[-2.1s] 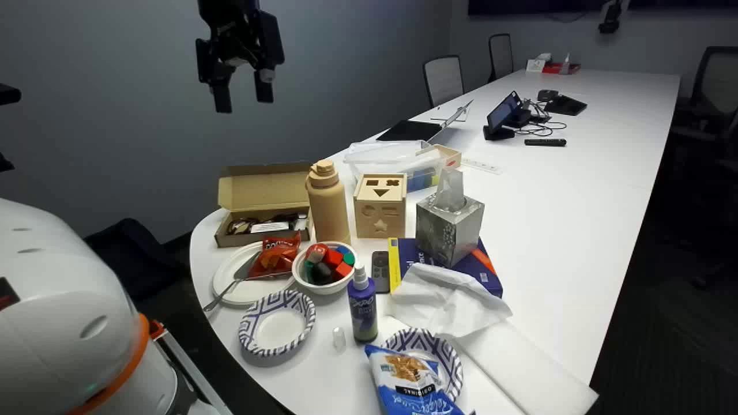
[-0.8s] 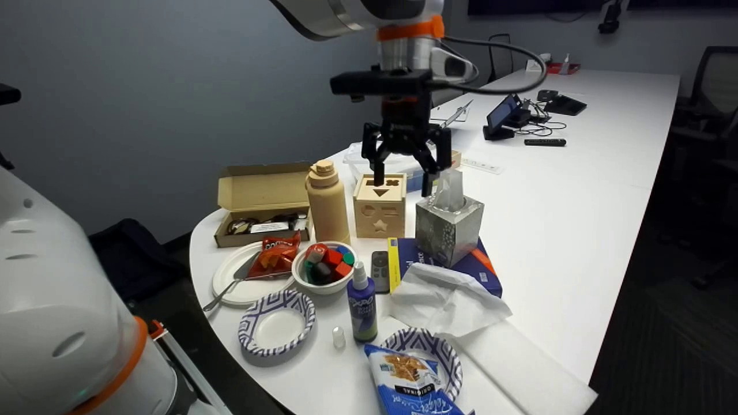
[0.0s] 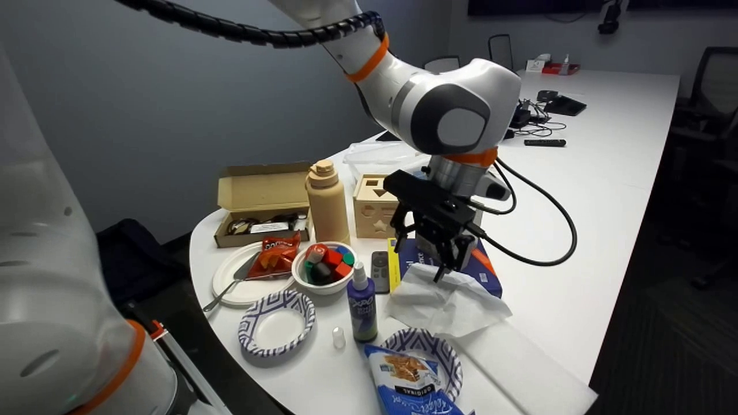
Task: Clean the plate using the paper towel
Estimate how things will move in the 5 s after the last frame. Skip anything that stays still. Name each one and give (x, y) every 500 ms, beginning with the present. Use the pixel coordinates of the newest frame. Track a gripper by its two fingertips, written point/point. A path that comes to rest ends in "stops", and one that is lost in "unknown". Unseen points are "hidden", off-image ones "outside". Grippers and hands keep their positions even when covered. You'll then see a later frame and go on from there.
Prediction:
white paper towel: (445, 300) (445, 300) (445, 300) (443, 301) (441, 297) (440, 272) (428, 245) (349, 227) (291, 259) (283, 284) (283, 298)
gripper: (437, 279)/(399, 253) (459, 299)/(422, 273) (474, 314)/(438, 287) (471, 324)/(447, 305) (457, 313)/(454, 311) (452, 293)/(451, 292) (425, 234)/(425, 234) (344, 214)/(343, 214) (289, 248)/(289, 247) (286, 267)/(286, 266) (278, 283)/(278, 282)

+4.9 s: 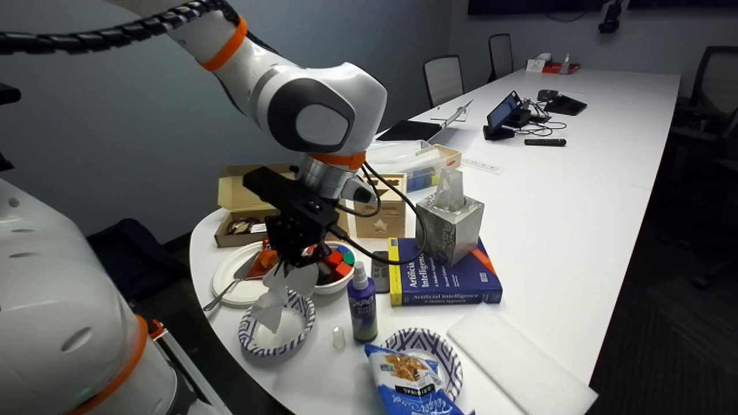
white paper towel: (284, 294) (281, 309) (280, 318) (277, 321) (277, 322) (272, 323) (266, 325) (267, 324) (269, 326) (269, 325) (269, 316)
gripper: (282, 278)/(281, 277) (276, 293)/(275, 293) (279, 308)/(279, 308) (271, 314)/(271, 314) (274, 311)/(273, 310) (271, 316)/(270, 316) (260, 317)/(259, 317) (265, 312)/(264, 311) (276, 314)/(275, 314) (270, 319)/(269, 319) (271, 310)/(271, 310)

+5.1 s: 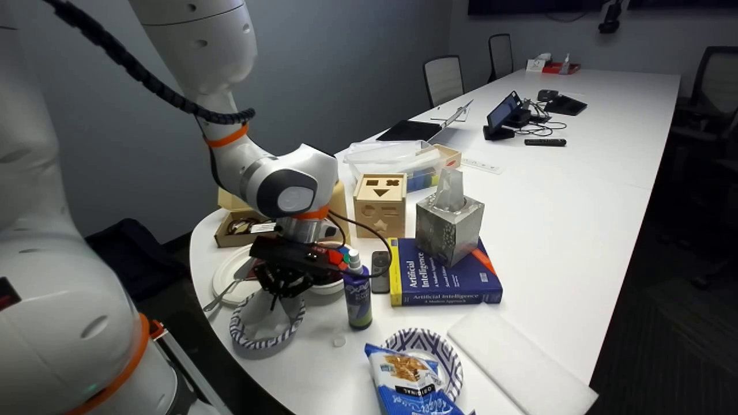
white paper towel: (269, 314) (274, 316) (264, 324) (265, 317) (271, 317) (267, 325) (267, 322) (277, 308) (302, 270) (327, 231) (361, 226)
gripper: (275, 308)/(275, 308) (284, 312)/(283, 312) (273, 319)/(272, 319) (271, 311)/(271, 311) (280, 311)/(280, 311) (274, 324)/(273, 324) (274, 317)/(274, 317) (285, 302)/(285, 302) (284, 288)/(283, 288) (313, 237)/(312, 237) (369, 193)/(369, 193)

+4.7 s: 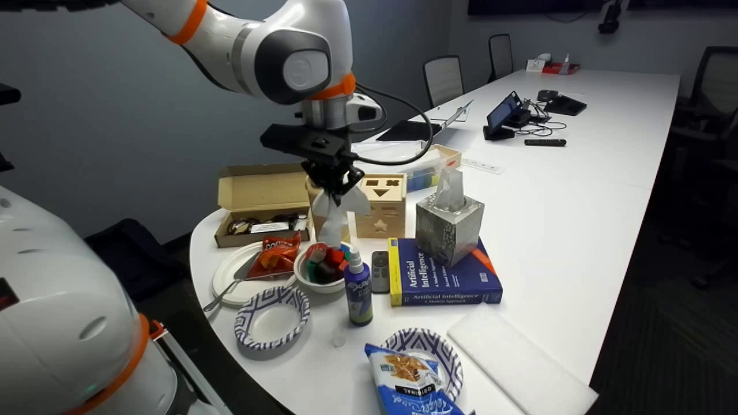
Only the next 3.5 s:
white paper towel: (339, 212) (380, 239) (421, 266) (448, 288) (443, 291) (444, 291) (452, 299) (453, 299)
gripper: (335, 207)/(335, 207) (400, 209)/(399, 209) (446, 256)/(445, 256) (451, 284)/(450, 283) (453, 287)/(441, 280) (446, 285)/(419, 266) (384, 266)/(358, 250) (350, 239)/(327, 224)

